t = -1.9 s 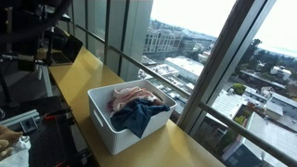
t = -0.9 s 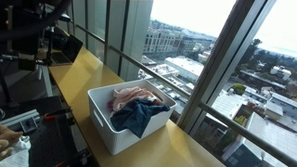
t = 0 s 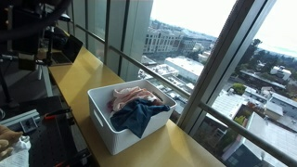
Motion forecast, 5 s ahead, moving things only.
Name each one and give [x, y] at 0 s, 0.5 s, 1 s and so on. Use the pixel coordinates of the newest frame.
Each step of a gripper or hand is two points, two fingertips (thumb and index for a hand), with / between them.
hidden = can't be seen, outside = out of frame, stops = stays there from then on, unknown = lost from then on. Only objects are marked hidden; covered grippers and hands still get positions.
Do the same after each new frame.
gripper: [27, 69]/[33, 50] [27, 69]/[33, 50] [27, 69]/[33, 50] [28, 69]/[34, 50] [83, 63]/[76, 49] [119, 63]/[107, 54] [126, 75]/[113, 70] [130, 95]/[116, 91] [134, 112]/[121, 106] [136, 128]/[123, 121] [134, 132]/[127, 129]

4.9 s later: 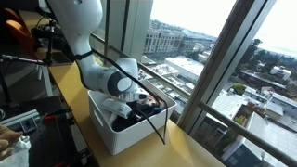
bundle of clothes: [135, 115] [135, 111] [136, 98] [133, 71] [108, 47] [101, 52] [98, 61] [96, 73] [94, 85] stops
gripper: [134, 133]/[126, 129] [137, 124]/[135, 124] [137, 92]/[137, 92] [132, 52]/[132, 52] [112, 24]/[112, 24] [102, 30]/[102, 30] [102, 45]/[102, 45] [103, 59]/[103, 59] [107, 62]/[101, 61] [120, 52]/[107, 50] [141, 65]/[127, 63]

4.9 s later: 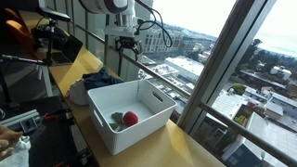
red plush radish with green leaves: [124, 121] [124, 121] [124, 121] [124, 121] [124, 121] [124, 121] [124, 120] [120, 92] [113, 67] [101, 59] [101, 70]
gripper: [136, 60]/[121, 58] [149, 85]/[134, 81] [146, 102]/[131, 96] [142, 109]/[128, 103] [139, 116]/[126, 109] [135, 121]/[125, 115] [134, 118]/[131, 116] [134, 87]/[132, 87] [115, 55]/[113, 54] [105, 48]/[103, 48] [108, 62]/[106, 61]

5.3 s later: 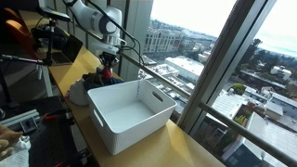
human hand: outside outside outside outside outside outside [1, 48]/[5, 52] [2, 48]/[6, 52] [5, 47]/[11, 52] [9, 46]/[16, 49] [12, 42]/[19, 46]
gripper: [109, 72]/[107, 71] [111, 82]/[107, 80] [121, 71]/[110, 66] [129, 59]/[116, 54] [131, 63]/[117, 59] [125, 62]/[111, 60] [134, 72]/[122, 73] [137, 79]/[127, 82] stops

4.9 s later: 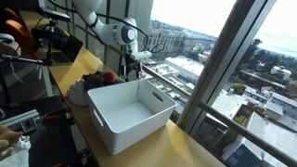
human hand: [12, 43]/[19, 46] [12, 41]/[19, 45] [14, 40]/[21, 44] [15, 36]/[22, 40] [15, 32]/[22, 36] [18, 31]/[25, 34] [20, 27]/[28, 29] [21, 21]/[28, 24] [22, 25]/[30, 28] [21, 27]/[29, 30] [20, 24]/[27, 27]
gripper: [138, 78]/[128, 81] [139, 77]/[130, 81] [140, 77]/[130, 81] [140, 77]/[130, 81] [140, 76]/[131, 81] [140, 76]/[131, 81] [140, 76]/[131, 81] [139, 77]/[130, 81] [137, 79]/[127, 83] [137, 81]/[130, 84] [136, 83]/[134, 84]

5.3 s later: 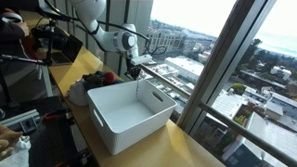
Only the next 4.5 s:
gripper: [135, 84]/[135, 84] [136, 81]/[135, 81] [134, 81]/[134, 81] [132, 79]/[131, 79] [131, 76]/[131, 76] [131, 75]/[131, 75] [129, 74]/[129, 74] [129, 75]/[129, 75] [128, 76]/[127, 76] [125, 78]/[125, 78]

